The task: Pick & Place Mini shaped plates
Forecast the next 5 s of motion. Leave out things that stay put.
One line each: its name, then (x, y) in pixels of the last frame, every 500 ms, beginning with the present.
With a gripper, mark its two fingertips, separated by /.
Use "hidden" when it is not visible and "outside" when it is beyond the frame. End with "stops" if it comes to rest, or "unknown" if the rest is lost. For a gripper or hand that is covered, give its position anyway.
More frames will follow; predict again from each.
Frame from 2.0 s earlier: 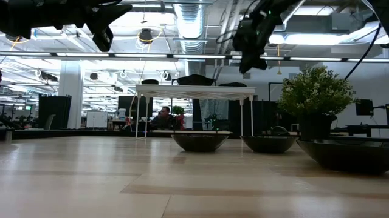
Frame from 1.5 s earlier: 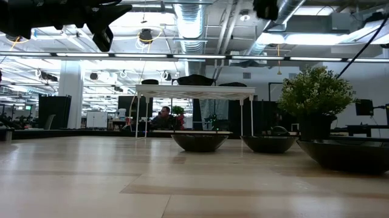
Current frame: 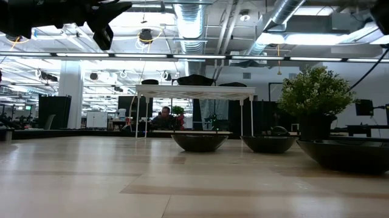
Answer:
small black plate: hidden hidden hidden hidden hidden hidden hidden (353, 52) (307, 22) (267, 10) (243, 33)
robot's right gripper: outside outside outside outside outside outside outside (372, 55)/(372, 55) (294, 16)/(294, 16) (270, 2)/(270, 2) (247, 30)/(247, 30)

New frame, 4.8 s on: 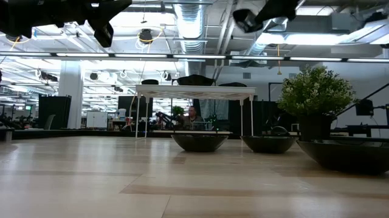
small black plate: (248, 21) (236, 51) (234, 63) (232, 75) (232, 76) (231, 78) (231, 81) (232, 85) stops
robot's right gripper: (256, 18)/(256, 18) (242, 49)/(242, 49) (235, 73)/(235, 73) (236, 76)/(236, 76) (237, 77)/(237, 77) (236, 78)/(236, 78) (235, 77)/(236, 78) (236, 73)/(237, 75) (246, 32)/(246, 35) (278, 25)/(277, 29) (297, 63)/(297, 67)

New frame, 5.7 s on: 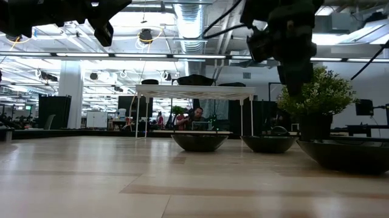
robot's left gripper: (132, 7)/outside outside (106, 9)/(99, 1) (105, 21)/(98, 12) stops
robot's right gripper: (290, 95)/(290, 98) (283, 110)/(283, 113) (271, 120)/(273, 123) (264, 123)/(269, 129) (266, 125)/(271, 131) (274, 132)/(281, 138) (269, 134)/(275, 139) (270, 141)/(277, 146) (270, 148)/(276, 152) (275, 147)/(278, 150) (277, 145)/(277, 145)

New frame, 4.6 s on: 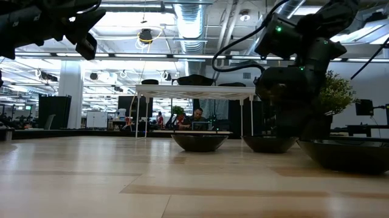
small black plate: (269, 144) (270, 144) (259, 107) (248, 70) (237, 42) (230, 51) (235, 60) (234, 63) (232, 65) (231, 74) (231, 81)
robot's left gripper: (105, 20)/(98, 11) (105, 20)/(98, 11) (105, 20)/(98, 11) (105, 19)/(98, 10) (104, 15)/(97, 6) (99, 11)/(91, 2) outside outside outside outside outside
robot's right gripper: (275, 147)/(278, 149) (277, 143)/(277, 143) (271, 90)/(271, 91) (252, 50)/(252, 50) (244, 44)/(244, 44) (236, 54)/(236, 54) (240, 61)/(240, 61) (248, 66)/(248, 66) (236, 68)/(236, 68) (235, 76)/(235, 76) (235, 83)/(235, 83)

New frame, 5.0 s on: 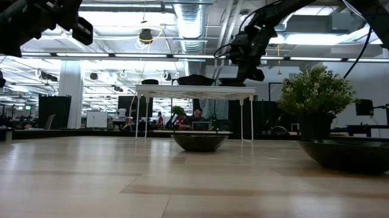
robot's right gripper: (235, 83)/(235, 83) (234, 82)/(234, 83) (234, 82)/(235, 84) (237, 76)/(238, 78) (253, 45)/(254, 48) (276, 34)/(275, 39) (338, 93)/(335, 97) (358, 123)/(353, 127) (361, 139)/(357, 142) (360, 138)/(355, 143) (356, 147)/(346, 154)

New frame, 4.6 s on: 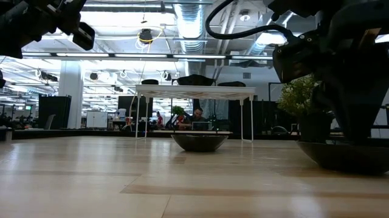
small black plate: (351, 156) (351, 155) (352, 155) (355, 145) (343, 129) (311, 100) (274, 68) (238, 36) (229, 47) (235, 57) (234, 68)
robot's right gripper: (361, 138)/(354, 144) (355, 149)/(346, 158) (356, 153)/(349, 159) (352, 156)/(352, 156) (345, 138)/(345, 138) (284, 66)/(284, 66) (253, 32)/(253, 32) (244, 39)/(244, 39) (236, 48)/(236, 48) (241, 57)/(241, 57) (240, 68)/(240, 68)

